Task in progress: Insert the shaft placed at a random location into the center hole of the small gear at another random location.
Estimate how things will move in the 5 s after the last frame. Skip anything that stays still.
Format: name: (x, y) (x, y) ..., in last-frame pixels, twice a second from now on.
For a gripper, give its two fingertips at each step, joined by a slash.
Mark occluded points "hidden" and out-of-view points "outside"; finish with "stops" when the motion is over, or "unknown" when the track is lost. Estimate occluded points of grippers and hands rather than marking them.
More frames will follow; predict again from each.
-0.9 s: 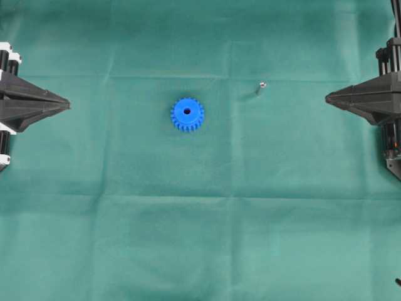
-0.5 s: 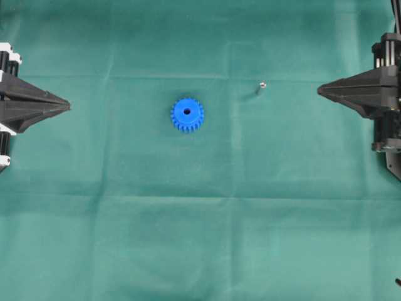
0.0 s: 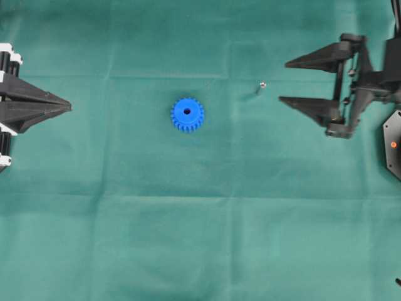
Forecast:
small metal shaft: (261, 88) (261, 88) (261, 88) (260, 88) (260, 88) (261, 80) (245, 84) (217, 93) (191, 103) (184, 106) (185, 108)
robot's right gripper: (276, 101)/(282, 59) (254, 99)/(263, 67) (253, 98)/(262, 68) (254, 84)/(256, 79) (255, 84)/(256, 79) (255, 75)/(257, 70) (251, 74)/(253, 69) (209, 89)/(210, 84) (179, 101)/(180, 96) (175, 103)/(176, 98) (177, 105)/(178, 100)

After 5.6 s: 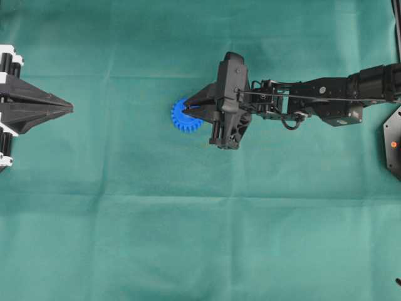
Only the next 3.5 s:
robot's right gripper: (180, 110)/(180, 105) (180, 112)/(181, 107) (180, 112)/(181, 107) (175, 123)/(179, 91) (171, 114)/(176, 80) (191, 113)/(196, 77) (228, 114)/(233, 78) (239, 114)/(243, 78)

